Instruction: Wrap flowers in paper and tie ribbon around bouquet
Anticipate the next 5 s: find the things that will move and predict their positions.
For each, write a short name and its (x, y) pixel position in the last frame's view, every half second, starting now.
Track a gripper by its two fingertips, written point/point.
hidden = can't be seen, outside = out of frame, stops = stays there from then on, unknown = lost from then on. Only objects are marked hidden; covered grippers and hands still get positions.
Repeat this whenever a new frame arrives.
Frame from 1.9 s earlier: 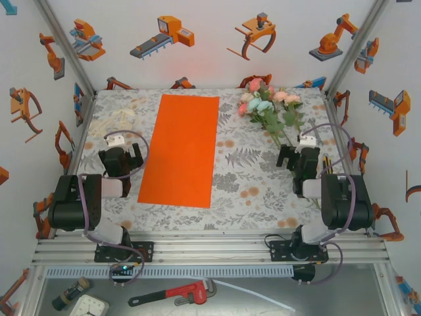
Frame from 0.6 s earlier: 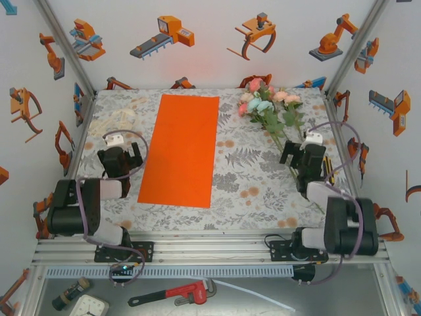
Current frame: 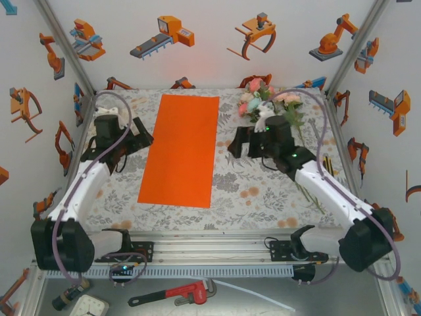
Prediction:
orange wrapping paper: (180, 151) (180, 151) (181, 152) (183, 152) (187, 152) stops
robot's left gripper: (124, 137)/(145, 130) (142, 151)/(161, 147) (147, 134)/(164, 134) (152, 134)/(164, 134) (156, 135)/(162, 135) (160, 135)/(160, 135) (155, 132)/(167, 132) (158, 133)/(168, 132) (159, 133)/(168, 132) (160, 134)/(166, 133) (162, 132)/(162, 132)
robot's right gripper: (232, 137)/(253, 137) (195, 175)/(215, 166) (190, 180)/(209, 171) (190, 181)/(210, 173) (191, 181)/(210, 172) (191, 181)/(210, 172) (207, 164)/(228, 161) (214, 167)/(226, 169) (213, 167)/(225, 169) (213, 167)/(224, 168) (215, 163)/(233, 162)

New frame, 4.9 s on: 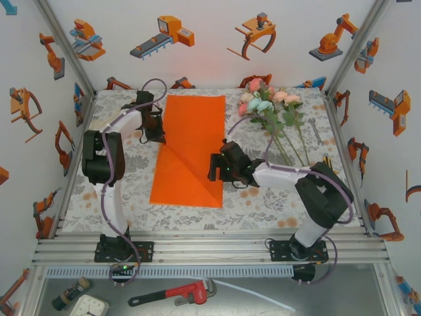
orange wrapping paper: (189, 151) (190, 151) (192, 150) (195, 150) (197, 151) (197, 149) (194, 151) (192, 151) (193, 147) (194, 153) (191, 164)
robot's left gripper: (162, 133)/(162, 133) (162, 126)/(162, 126) (167, 118)/(167, 118) (171, 119)/(171, 119) (170, 119)/(170, 119) (169, 119)/(169, 119) (159, 117)/(168, 109) (143, 134)/(152, 127) (175, 158)/(182, 155) (152, 149)/(158, 146) (142, 127)/(153, 122)
robot's right gripper: (213, 166)/(228, 167) (190, 186)/(206, 169) (173, 180)/(191, 162) (167, 150)/(189, 150) (159, 155)/(183, 153) (173, 157)/(182, 156) (179, 155)/(179, 155) (183, 135)/(183, 135) (226, 122)/(226, 122) (264, 153)/(264, 153) (247, 161)/(261, 164)

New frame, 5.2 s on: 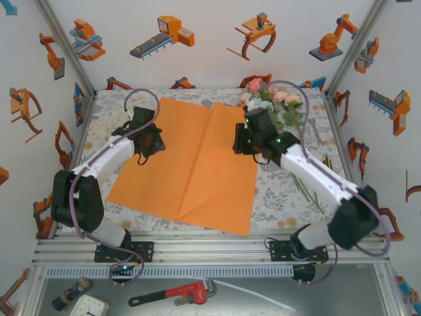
orange wrapping paper: (189, 168) (189, 166) (189, 163) (189, 163) (194, 164) (203, 167) (203, 168) (201, 167) stops
robot's left gripper: (147, 143)/(156, 139) (146, 167)/(146, 167) (141, 144)/(141, 144) (140, 125)/(142, 124) (155, 153)/(158, 152) (161, 151)/(166, 149) (157, 141)/(162, 139) (148, 156)/(153, 153) (153, 138)/(159, 135) (156, 139)/(161, 136) (160, 139)/(166, 135)
robot's right gripper: (237, 137)/(246, 137) (246, 135)/(246, 135) (252, 158)/(252, 158) (253, 147)/(253, 147) (257, 151)/(257, 151) (254, 130)/(256, 131) (234, 125)/(239, 127) (221, 116)/(222, 116) (221, 115)/(223, 116) (250, 132)/(252, 132) (256, 127)/(259, 128)

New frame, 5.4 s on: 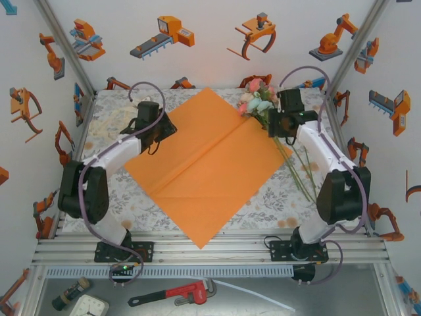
light blue flower stem: (278, 140) (280, 138) (275, 135) (243, 130) (211, 124) (192, 121) stops
pink and white flower stem: (267, 132) (269, 131) (271, 130) (271, 130) (271, 130) (271, 130) (271, 130) (271, 130) (273, 130) (263, 127) (232, 122)
robot's left gripper: (160, 124)/(169, 119) (164, 132)/(182, 133) (159, 135)/(179, 137) (147, 137)/(171, 138) (152, 141)/(175, 143) (155, 144)/(177, 145) (168, 142)/(187, 145) (185, 146)/(202, 154) (184, 146)/(202, 154) (184, 145)/(202, 153) (180, 143)/(200, 150)
robot's right gripper: (275, 126)/(289, 125) (283, 153)/(293, 153) (288, 146)/(288, 146) (244, 119)/(244, 119) (193, 124)/(193, 124) (193, 126)/(202, 129) (223, 103)/(236, 104) (271, 131)/(282, 129) (281, 137)/(284, 137) (283, 129)/(283, 129) (259, 113)/(259, 113)

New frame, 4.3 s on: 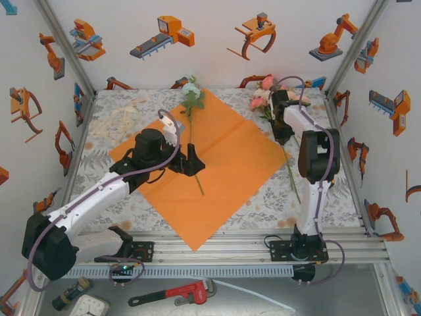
pink and white flower stem: (276, 130) (245, 124) (213, 118) (205, 119) (203, 120) (201, 122) stops
coral pink flower stem: (285, 119) (285, 119) (285, 119) (285, 119) (285, 119) (285, 119) (284, 120) (282, 120) (276, 107) (249, 91) (219, 104)
robot's left gripper: (184, 146)/(202, 154) (183, 144)/(201, 152) (174, 141)/(195, 148) (172, 141)/(193, 147) (172, 142)/(193, 148) (187, 144)/(204, 153) (190, 145)/(206, 156) (189, 145)/(206, 155) (186, 145)/(203, 155) (180, 142)/(198, 154) (176, 142)/(195, 153)
robot's right gripper: (282, 136)/(282, 136) (278, 116)/(278, 116) (219, 118)/(219, 118) (201, 129)/(203, 129) (203, 125)/(213, 126) (276, 100)/(287, 102) (288, 125)/(299, 125) (289, 129)/(293, 129) (278, 122)/(278, 122) (253, 94)/(253, 94) (210, 124)/(210, 124)

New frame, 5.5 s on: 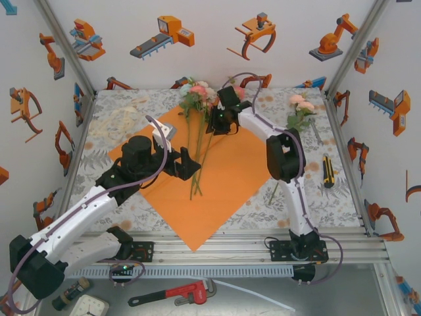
orange wrapping paper: (199, 166) (199, 166) (199, 166) (199, 166) (199, 166) (199, 166) (199, 166) (199, 166) (199, 166) (203, 165) (208, 164)
peach flower stem: (294, 135) (294, 135) (294, 135) (293, 135) (272, 117) (212, 115) (204, 117) (210, 118) (210, 118) (212, 118) (215, 118)
robot's left gripper: (177, 143)/(197, 154) (184, 144)/(202, 155) (203, 155)/(215, 170) (201, 152)/(215, 166) (189, 144)/(207, 156) (176, 141)/(197, 152) (173, 144)/(194, 153) (152, 144)/(171, 144) (145, 153)/(145, 153) (154, 153)/(154, 153) (155, 145)/(160, 144)
robot's right gripper: (210, 123)/(217, 125) (271, 112)/(279, 115) (293, 133)/(302, 136) (296, 137)/(298, 137) (287, 118)/(287, 118) (213, 109)/(213, 109) (205, 121)/(210, 122) (220, 113)/(227, 115) (264, 144)/(264, 144) (271, 136)/(271, 136) (272, 131)/(274, 133)

